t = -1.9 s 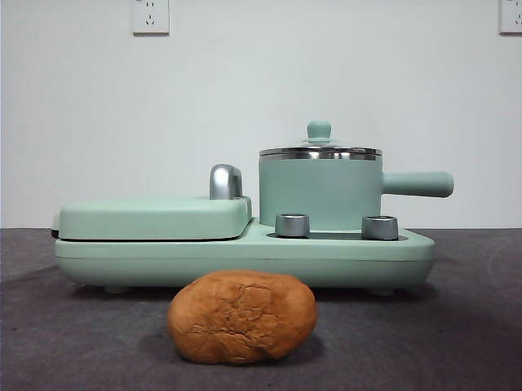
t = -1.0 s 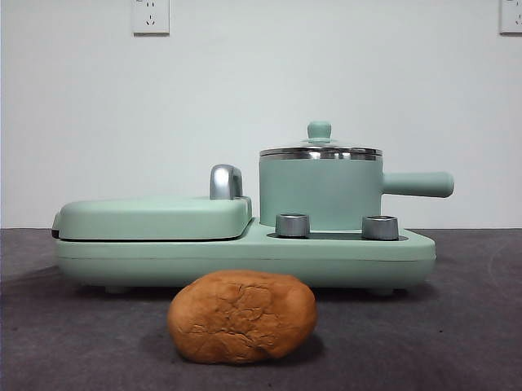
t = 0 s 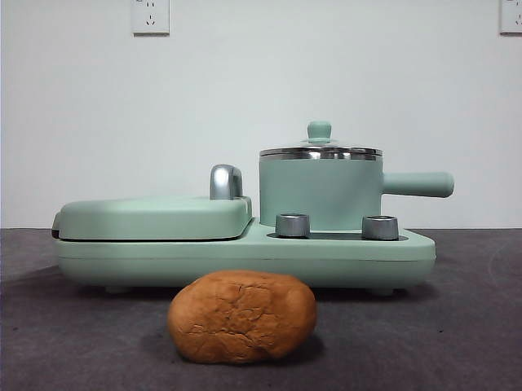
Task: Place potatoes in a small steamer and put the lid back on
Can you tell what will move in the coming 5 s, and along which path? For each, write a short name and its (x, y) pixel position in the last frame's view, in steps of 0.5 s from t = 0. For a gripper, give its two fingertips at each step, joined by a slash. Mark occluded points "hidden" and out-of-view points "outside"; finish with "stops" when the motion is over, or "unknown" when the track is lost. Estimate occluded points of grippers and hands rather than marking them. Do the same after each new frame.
glass lid with green knob: (321, 145) (321, 145) (321, 145) (321, 145) (321, 145) (321, 145) (321, 145) (321, 145) (321, 145) (313, 129) (295, 86)
left gripper: outside outside (147, 29)/(177, 11) (232, 53)/(263, 39) (294, 87)/(325, 76) (309, 112)/(340, 104) (309, 129)/(341, 125) (314, 137)/(339, 135) (324, 136)/(337, 134) (317, 118)/(329, 115) (299, 71)/(313, 68)

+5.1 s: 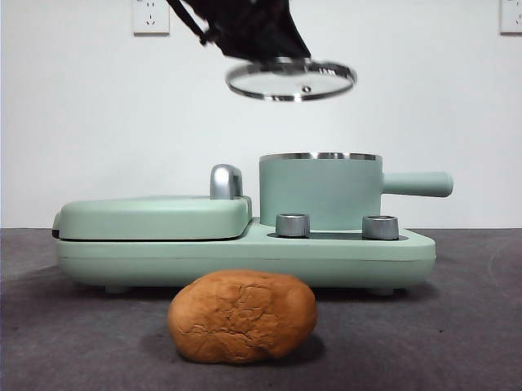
brown potato: (242, 316) (242, 316) (242, 316) (242, 316) (242, 316) (242, 316) (244, 312) (342, 158) (344, 66) (319, 112) (312, 152)
glass lid with green knob: (291, 77) (246, 46) (169, 55) (100, 42) (82, 37) stops
left gripper: (295, 61)/(310, 58) (251, 21)/(267, 18) (178, 27)/(196, 23) (115, 7)/(135, 3) outside outside outside outside outside outside outside
right gripper: outside outside (399, 17)/(407, 28) (326, 108)/(335, 122) (283, 246)/(292, 239) (261, 312)/(273, 299) (265, 318)/(275, 303) (352, 145)/(388, 140) (342, 57)/(380, 55) (317, 105)/(349, 105) (309, 154)/(336, 153)

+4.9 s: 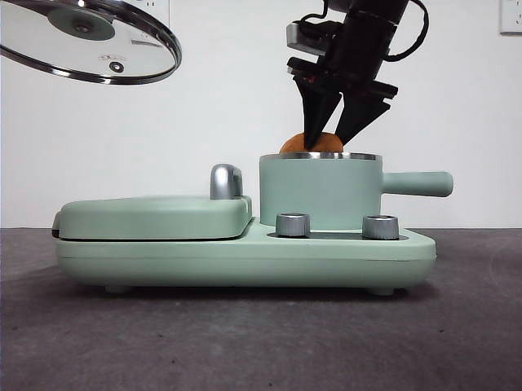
glass lid with green knob: (82, 37) (82, 37) (82, 37) (85, 37) (98, 38) (171, 59) (260, 91) (307, 115) (322, 135) (317, 139) (321, 142)
left gripper: outside outside outside outside outside (221, 51)/(238, 46) (264, 73)/(280, 69) (310, 102)/(324, 98) (326, 124)/(339, 122) (321, 130)/(333, 126) (325, 132)/(337, 130)
right gripper: (308, 148)/(337, 147) (310, 170)/(333, 167) (311, 156)/(342, 158) (345, 82)/(385, 96) (427, 86)/(470, 100) (496, 69)/(515, 84) outside outside outside outside outside

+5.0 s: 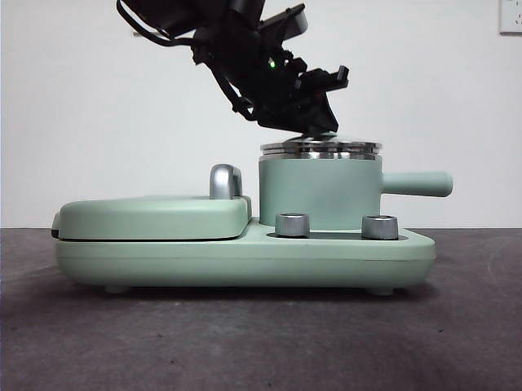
left gripper: (325, 132)/(337, 129) (325, 136)/(338, 134) (321, 137)/(337, 136) (309, 135)/(338, 133) (281, 79)/(315, 68) (231, 63)/(267, 46) (163, 74)/(202, 54) (96, 92)/(138, 69) (52, 100)/(85, 81) (60, 91)/(68, 84) (35, 57)/(39, 53)

